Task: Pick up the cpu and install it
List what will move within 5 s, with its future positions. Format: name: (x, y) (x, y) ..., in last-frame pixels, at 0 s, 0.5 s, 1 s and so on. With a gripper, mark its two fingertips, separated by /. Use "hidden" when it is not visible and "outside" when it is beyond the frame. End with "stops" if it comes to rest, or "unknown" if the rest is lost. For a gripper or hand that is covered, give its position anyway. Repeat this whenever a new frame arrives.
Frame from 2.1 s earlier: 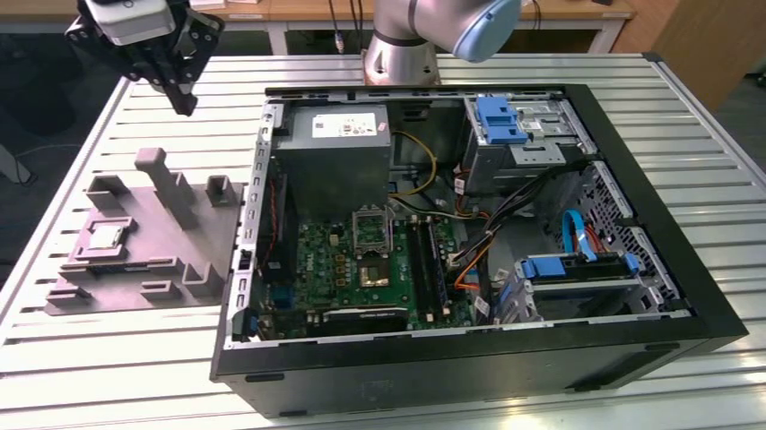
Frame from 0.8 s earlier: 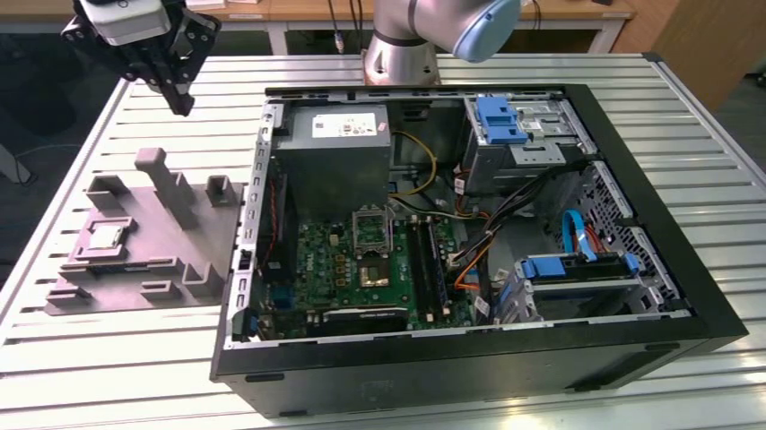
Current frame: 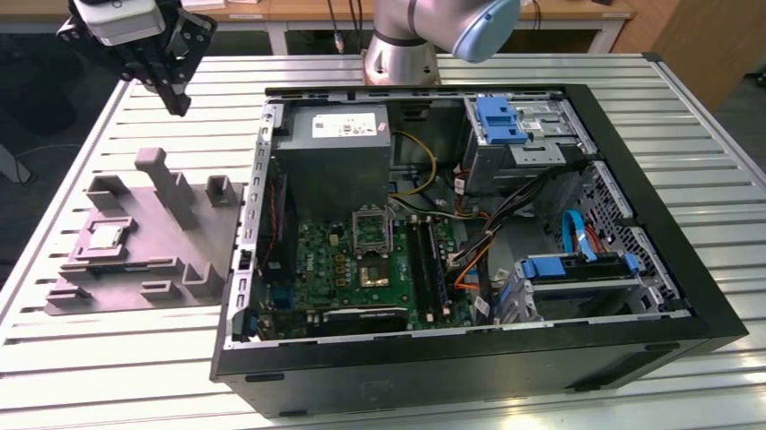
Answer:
gripper: (183, 114)/(182, 114) (182, 114)/(181, 114) (177, 115)/(177, 115) (174, 115)/(174, 115) (172, 115)/(172, 115) (170, 115)/(170, 115) (168, 115)/(168, 115) (164, 115)/(163, 115) (157, 116)/(156, 116) (148, 116)/(148, 116) (142, 116)/(141, 116)

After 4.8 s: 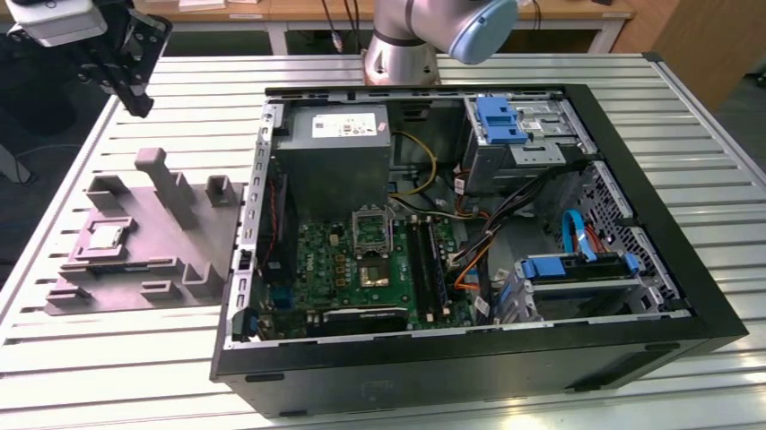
gripper: (144, 116)/(144, 116) (139, 117)/(138, 117) (134, 117)/(133, 117) (130, 117)/(129, 117) (127, 117)/(126, 117) (124, 118)/(123, 118) (121, 118)/(120, 118) (118, 118)/(117, 118) (115, 119)/(114, 119) (112, 119)/(111, 119) (107, 119)/(106, 119)

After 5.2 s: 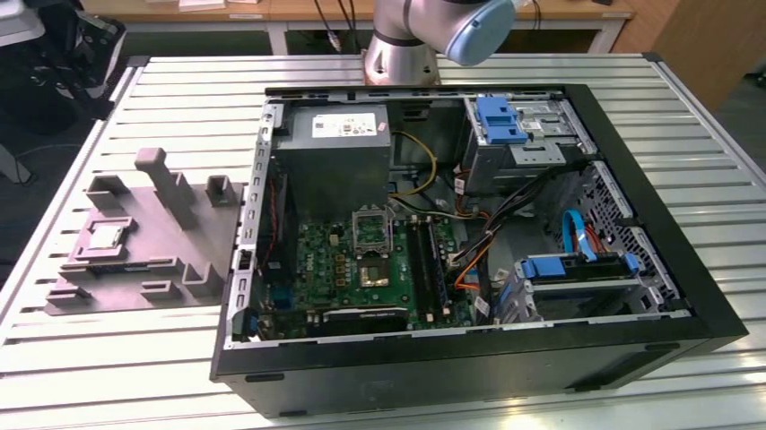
gripper: (104, 120)/(104, 120) (99, 120)/(98, 120) (95, 121)/(94, 121) (91, 121)/(91, 121) (87, 121)/(87, 121) (81, 122)/(81, 122) (80, 122)/(79, 122) (78, 122)/(77, 122) (68, 123)/(68, 123) stops

